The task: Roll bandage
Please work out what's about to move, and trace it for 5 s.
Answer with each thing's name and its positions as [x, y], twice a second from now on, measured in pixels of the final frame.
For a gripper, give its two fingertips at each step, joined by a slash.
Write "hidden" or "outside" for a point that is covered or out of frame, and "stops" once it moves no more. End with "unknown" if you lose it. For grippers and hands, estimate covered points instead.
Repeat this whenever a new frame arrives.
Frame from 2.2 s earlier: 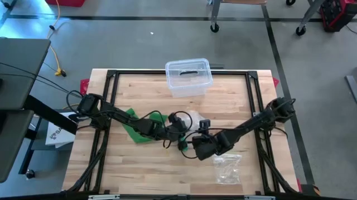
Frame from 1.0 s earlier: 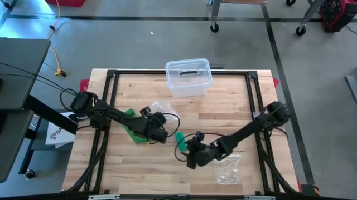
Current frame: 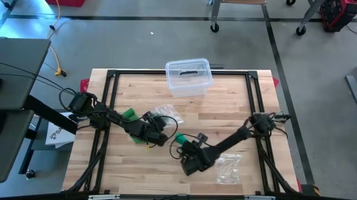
teal rolled bandage: [182, 141] [192, 145] [194, 136] [186, 129] [185, 125] [185, 129] [188, 140] [187, 136] [185, 139] [183, 141] [182, 144]
clear plastic bag: [167, 116] [187, 124] [185, 123] [181, 123] [183, 124] [184, 129] [187, 139] [189, 135] [187, 137] [187, 140] [185, 144]
robot's left gripper: [163, 123]/[163, 123] [181, 131]/[181, 131] [182, 132]/[182, 132] [183, 133]/[183, 133] [183, 134]/[183, 134] [183, 140]/[183, 140] [184, 150]/[184, 150] [182, 143]/[182, 143] [180, 145]/[180, 145] [180, 147]/[180, 147] [178, 151]/[178, 151]
robot's right gripper: [187, 144]/[188, 143] [197, 149]/[197, 148] [199, 141]/[200, 140] [191, 136]/[192, 135] [194, 133]/[195, 132] [187, 134]/[190, 131] [190, 144]/[194, 136] [202, 169]/[204, 159] [209, 172]/[212, 164] [196, 174]/[197, 163] [197, 147]/[200, 138]

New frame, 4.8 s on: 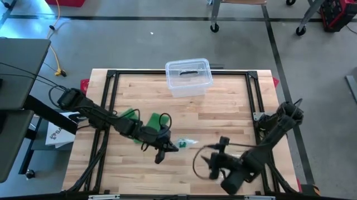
teal rolled bandage: [182, 144] [182, 145] [185, 148] [188, 151] [188, 151] [188, 151] [188, 152] [189, 155] [189, 158] stops
clear plastic bag: [185, 143] [184, 145] [186, 148] [188, 150] [188, 150] [188, 151] [189, 152] [190, 155] [191, 158] stops
robot's left gripper: [178, 150]/[178, 150] [178, 152]/[178, 152] [180, 143]/[180, 144] [179, 136]/[178, 141] [184, 147]/[182, 154] [195, 148]/[192, 159] [193, 145]/[192, 153] [190, 152]/[190, 152] [190, 156]/[190, 156] stops
robot's right gripper: [201, 156]/[204, 146] [193, 147]/[194, 140] [194, 153]/[194, 152] [201, 150]/[201, 150] [200, 151]/[200, 150] [198, 152]/[198, 151] [198, 154]/[198, 153] [201, 156]/[202, 151] [200, 158]/[201, 154] [194, 158]/[194, 158] [191, 159]/[192, 153]

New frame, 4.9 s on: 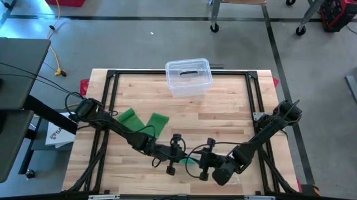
robot's right gripper: [190, 157]/[191, 153] [198, 163]/[199, 158] [197, 157]/[197, 157] [194, 157]/[194, 157] [201, 159]/[202, 154] [198, 164]/[198, 159] [199, 166]/[199, 159] [196, 161]/[197, 158] [194, 155]/[194, 155] [194, 158]/[195, 152] [201, 162]/[202, 156]

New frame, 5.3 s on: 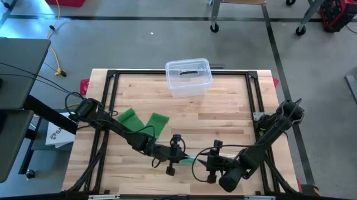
teal rolled bandage: [187, 161] [187, 161] [187, 161] [186, 160] [181, 160] [181, 162] [181, 162] [185, 163] [190, 159] [196, 155] [204, 148]
clear plastic bag: [189, 159] [189, 159] [189, 159] [187, 159] [183, 158] [182, 160] [183, 160] [187, 161] [193, 156] [198, 152] [208, 145]
robot's left gripper: [190, 157]/[190, 157] [191, 157]/[190, 160] [196, 154]/[195, 161] [196, 157]/[196, 158] [189, 154]/[189, 155] [190, 157]/[190, 158] [189, 156]/[189, 157] [181, 151]/[181, 152] [174, 149]/[174, 151] [175, 150]/[173, 157] [180, 149]/[180, 157]
robot's right gripper: [198, 159]/[199, 154] [198, 158]/[198, 158] [197, 158]/[197, 158] [197, 158]/[197, 158] [199, 160]/[199, 160] [190, 162]/[191, 156] [190, 158]/[190, 158] [195, 160]/[195, 160] [201, 161]/[201, 161] [203, 160]/[203, 160] [220, 139]/[220, 139]

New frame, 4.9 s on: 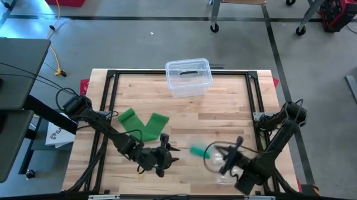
teal rolled bandage: [200, 152] [218, 137] [218, 139] [221, 139] stops
clear plastic bag: [202, 149] [223, 133] [226, 136] stops
clear plastic bag: [227, 169] [227, 169] [227, 169] [227, 169] [225, 167] [219, 167] [212, 170] [213, 175] [214, 180] [214, 183] [209, 176]
robot's left gripper: [180, 151]/[179, 158] [181, 148]/[180, 156] [175, 146]/[175, 153] [169, 143]/[170, 150] [184, 150]/[183, 158] [183, 154]/[183, 161] [185, 163]/[183, 170] [197, 167]/[194, 175] [206, 167]/[201, 176] [210, 170]/[206, 178] [207, 177]/[207, 177]
robot's right gripper: [214, 146]/[214, 146] [229, 133]/[229, 133] [240, 142]/[244, 139] [217, 166]/[220, 158] [213, 170]/[218, 164] [208, 170]/[210, 168] [209, 175]/[209, 175] [217, 181]/[217, 181] [217, 184]/[217, 184] [213, 184]/[213, 184] [212, 180]/[212, 180]

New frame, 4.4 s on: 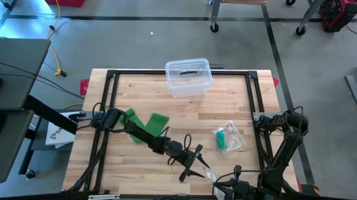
clear plastic bag: [215, 184] [210, 177] [205, 171] [201, 165] [197, 159] [194, 155] [201, 154] [207, 160] stops
robot's left gripper: [210, 169]/[205, 178] [208, 175]/[207, 177] [204, 165]/[204, 165] [188, 150]/[188, 150] [186, 150]/[186, 150] [188, 151]/[188, 151] [180, 144]/[179, 150] [181, 143]/[180, 150] [193, 148]/[191, 155] [195, 143]/[194, 149] [194, 149]/[193, 153]
robot's right gripper: [213, 184]/[213, 184] [212, 181]/[212, 181] [212, 178]/[212, 178] [211, 168]/[212, 164] [195, 161]/[198, 152] [188, 154]/[189, 150] [208, 152]/[208, 152] [221, 163]/[221, 163] stops

